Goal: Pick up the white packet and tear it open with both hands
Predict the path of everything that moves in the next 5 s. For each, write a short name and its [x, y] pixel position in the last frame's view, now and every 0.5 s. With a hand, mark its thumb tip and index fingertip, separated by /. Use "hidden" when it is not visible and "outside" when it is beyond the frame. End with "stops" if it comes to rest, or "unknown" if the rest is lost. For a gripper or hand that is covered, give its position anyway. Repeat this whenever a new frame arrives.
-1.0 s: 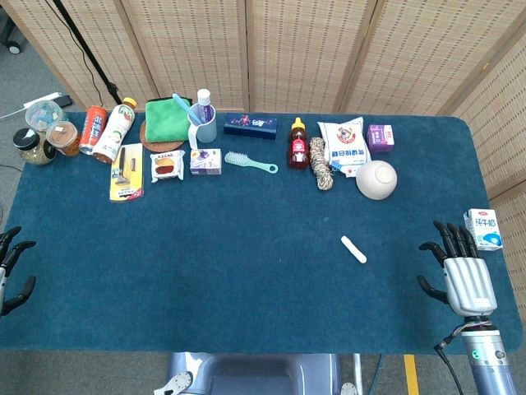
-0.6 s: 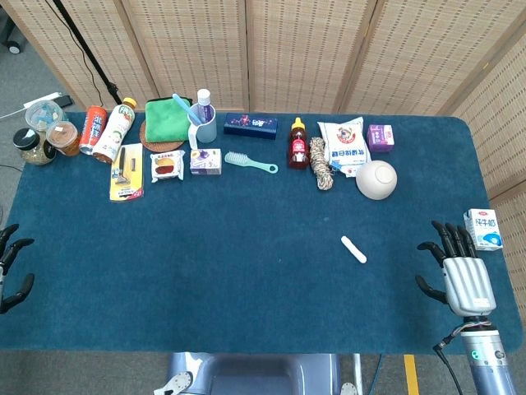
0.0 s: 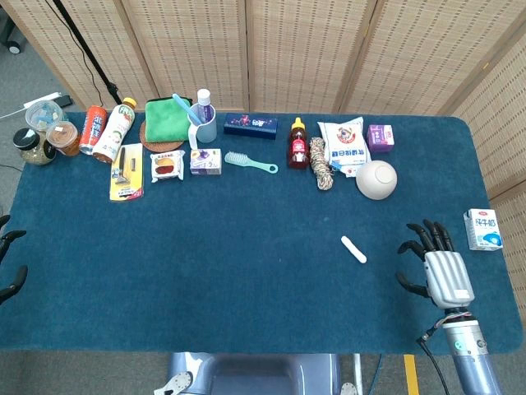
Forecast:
white putty-like stick: [353, 249] [353, 249] [353, 249] [353, 249] [353, 249] [353, 249] [354, 249] [352, 250] [344, 251] [325, 258] [305, 260]
left robot hand: [25, 267]/[25, 232] [22, 267]/[23, 232] [18, 267]/[19, 232] [15, 265]/[16, 231] [12, 265]/[12, 231] [9, 266]/[9, 231] [9, 265]/[8, 230] [15, 265]/[16, 230] [48, 263]/[54, 234] [99, 256]/[111, 231] [150, 253]/[158, 240]
right robot hand: [398, 273]/[399, 252] [366, 266]/[366, 247] [360, 263]/[361, 244] [359, 263]/[360, 247] [358, 262]/[359, 250] [356, 261]/[359, 251] [358, 260]/[360, 251] [357, 260]/[358, 252] [350, 261]/[351, 253] [333, 267]/[332, 259] [314, 269]/[313, 262]

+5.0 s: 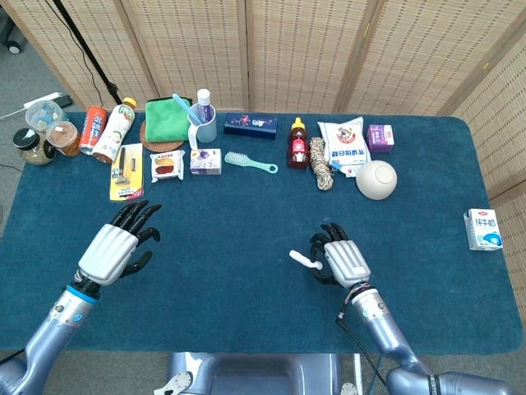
white putty-like stick: [305, 260] [294, 256] [279, 258] [269, 258] [266, 260] [265, 260] [265, 260] [266, 261] [267, 261] [266, 258] [264, 249]
left robot hand: [150, 253]/[158, 240] [187, 251]/[195, 240] [209, 253]/[218, 243] [229, 257]/[238, 246] [245, 258]/[255, 247] [252, 259]/[261, 249] [254, 259]/[261, 252] [255, 259]/[259, 254] [253, 259]/[258, 254] [251, 257]/[255, 251] [242, 247]/[243, 240]
right robot hand: [314, 269]/[313, 262] [302, 265]/[302, 257] [288, 267]/[287, 259] [278, 267]/[277, 259] [275, 269]/[274, 261] [274, 269]/[273, 262] [274, 269]/[273, 262] [276, 269]/[275, 262] [277, 269]/[277, 262] [280, 266]/[279, 259] [289, 258]/[289, 252]

